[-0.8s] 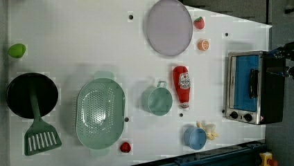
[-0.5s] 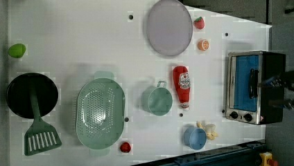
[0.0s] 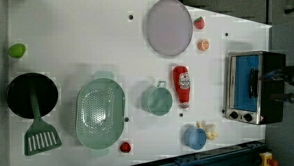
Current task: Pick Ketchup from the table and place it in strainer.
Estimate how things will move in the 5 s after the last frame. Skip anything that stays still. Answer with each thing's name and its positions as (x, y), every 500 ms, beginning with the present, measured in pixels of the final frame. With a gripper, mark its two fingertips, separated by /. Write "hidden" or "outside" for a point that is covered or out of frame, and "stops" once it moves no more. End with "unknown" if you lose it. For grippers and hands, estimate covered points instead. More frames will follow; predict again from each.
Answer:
red ketchup bottle: (182, 86) (182, 86) (182, 86) (183, 85) (186, 83) (191, 78) (208, 70) (187, 80) (143, 99) (114, 109) (106, 108)
robot gripper: (260, 78)/(270, 97) (208, 82)/(224, 88) (194, 86)/(210, 89) (180, 89)/(195, 91) (175, 89)/(189, 89) (180, 84)/(194, 85) (194, 76)/(209, 79) (172, 86)/(188, 89) (127, 106)/(144, 108) (107, 111)/(123, 114) (136, 102)/(155, 106)

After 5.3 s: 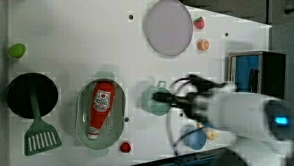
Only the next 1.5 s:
robot gripper: (153, 96)/(172, 101) outside outside (277, 75)/(286, 98)

